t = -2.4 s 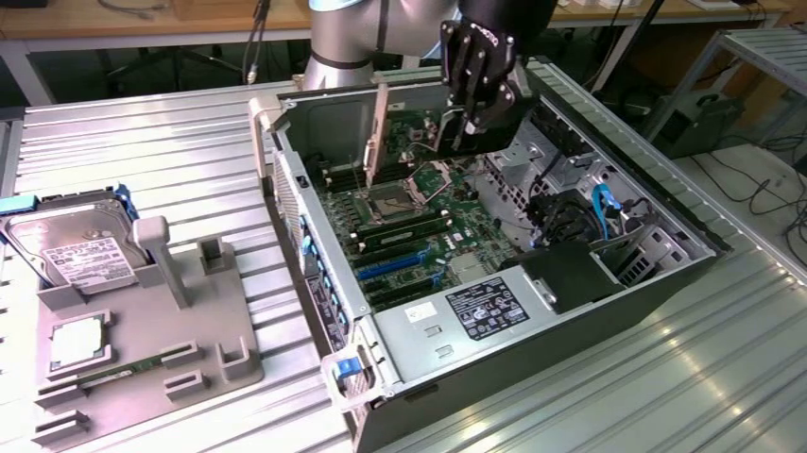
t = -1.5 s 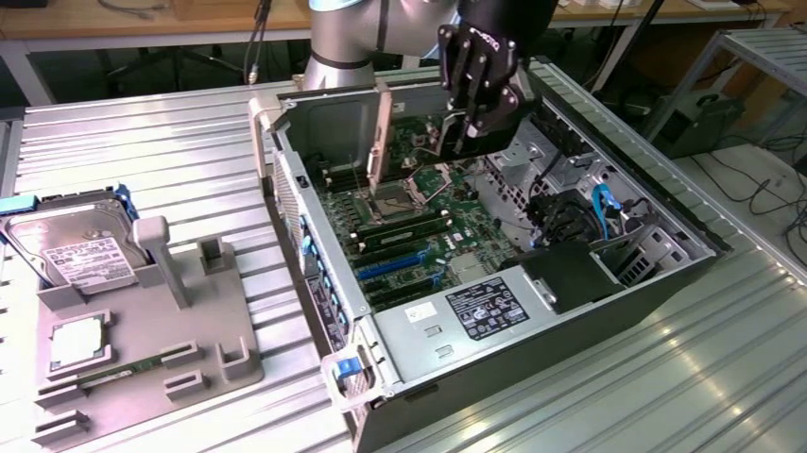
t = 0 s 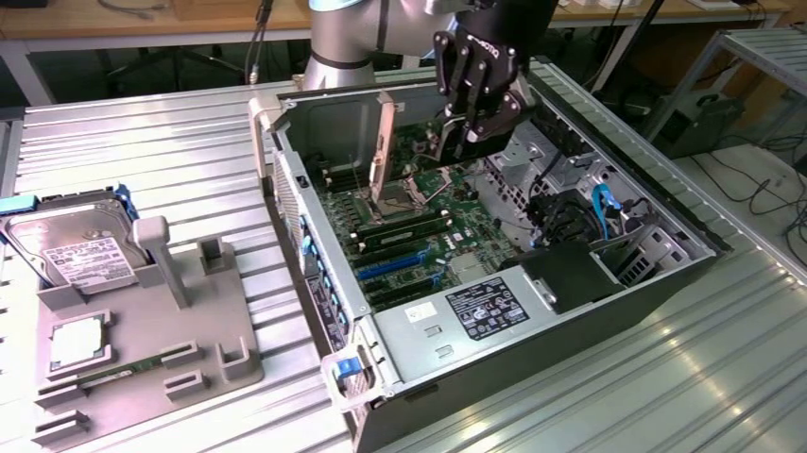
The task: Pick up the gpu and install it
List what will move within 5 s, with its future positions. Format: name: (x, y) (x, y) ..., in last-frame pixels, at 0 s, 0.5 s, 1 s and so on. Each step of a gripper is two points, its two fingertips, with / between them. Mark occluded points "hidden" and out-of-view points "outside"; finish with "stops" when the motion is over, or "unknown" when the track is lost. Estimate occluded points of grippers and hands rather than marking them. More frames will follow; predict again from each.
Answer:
graphics card with metal bracket: (445, 133) (445, 136) (445, 138) (444, 140) (444, 143) (443, 145) (443, 148) (442, 151) (441, 153) (440, 156) (440, 160)
gripper: (453, 142)/(463, 153) (453, 144)/(462, 155) (452, 146)/(462, 156) (452, 148)/(461, 159) (451, 150)/(461, 160) (450, 152)/(460, 163) (450, 155)/(459, 165) (449, 157)/(459, 167) (448, 159)/(458, 169) stops

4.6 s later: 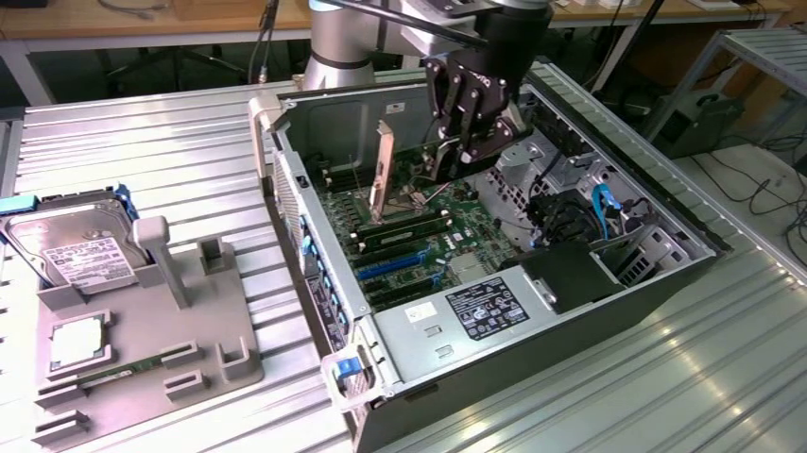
graphics card with metal bracket: (440, 157) (440, 160) (439, 164) (437, 168) (436, 173) (434, 177) (433, 180) (432, 183) (431, 185) stops
gripper: (447, 162)/(457, 172) (447, 164)/(456, 174) (446, 166)/(456, 176) (444, 171)/(454, 181) (442, 177)/(451, 187) (441, 180)/(450, 190) (441, 183)/(449, 193) (440, 185)/(449, 195) (439, 188)/(448, 198) stops

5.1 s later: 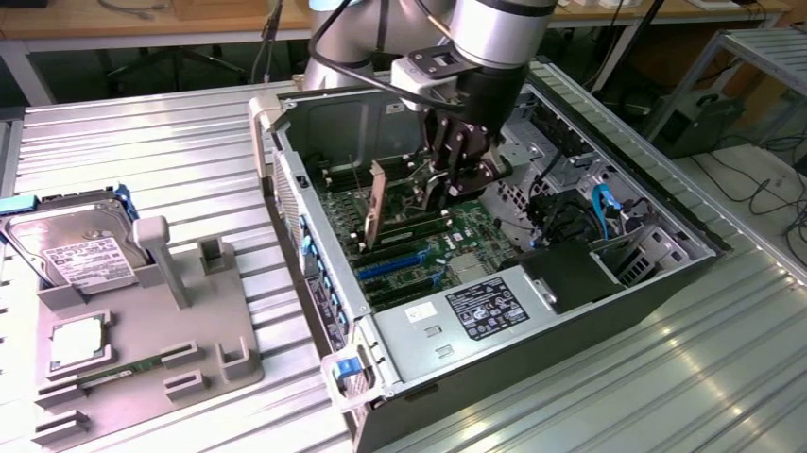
graphics card with metal bracket: (430, 190) (429, 192) (428, 193) (427, 195) (427, 197) (426, 198) (426, 200) (425, 203) stops
gripper: (438, 192)/(446, 202) (437, 194)/(446, 205) (437, 196)/(445, 206) (436, 198)/(444, 208) (435, 200)/(444, 210) (435, 201)/(443, 211) (435, 203)/(443, 213) (434, 204)/(442, 214) stops

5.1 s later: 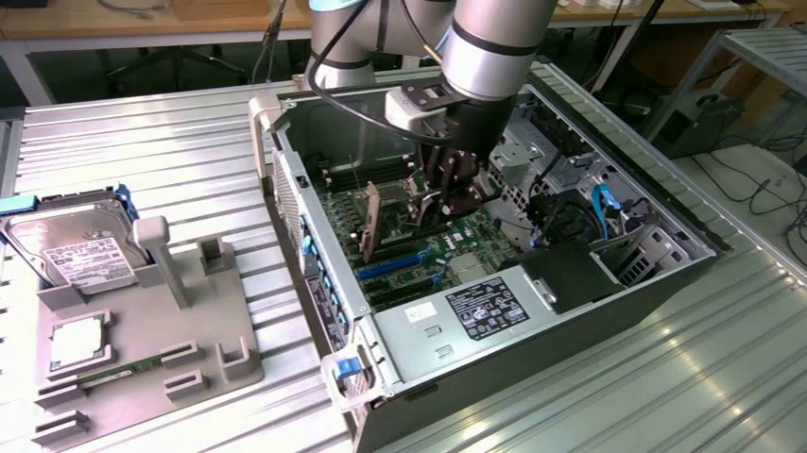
graphics card with metal bracket: (422, 208) (422, 208) (421, 209) (421, 209) (421, 209) (418, 210) (414, 212) (409, 215) (406, 217) stops
gripper: (433, 209)/(440, 220) (432, 211)/(440, 221) (431, 212)/(439, 222) (431, 212)/(439, 222) (431, 212)/(439, 222) (432, 212)/(439, 222) (427, 214)/(434, 224) (422, 217)/(429, 228) stops

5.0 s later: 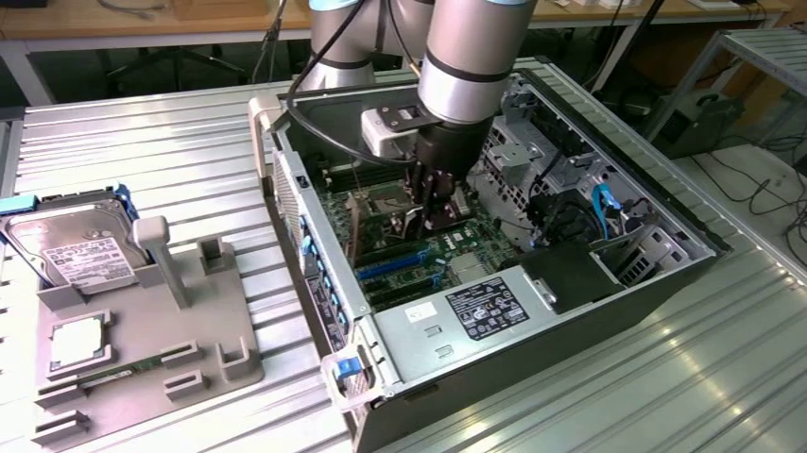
graphics card with metal bracket: (402, 219) (399, 221) (396, 224) (394, 226) (392, 228) (388, 231) (384, 235) (383, 239) stops
gripper: (419, 223)/(425, 233) (418, 226)/(424, 236) (413, 229)/(419, 239) (412, 231)/(418, 242) (409, 235)/(415, 246) (405, 237)/(411, 248) (402, 239)/(408, 250) (400, 243)/(406, 254) stops

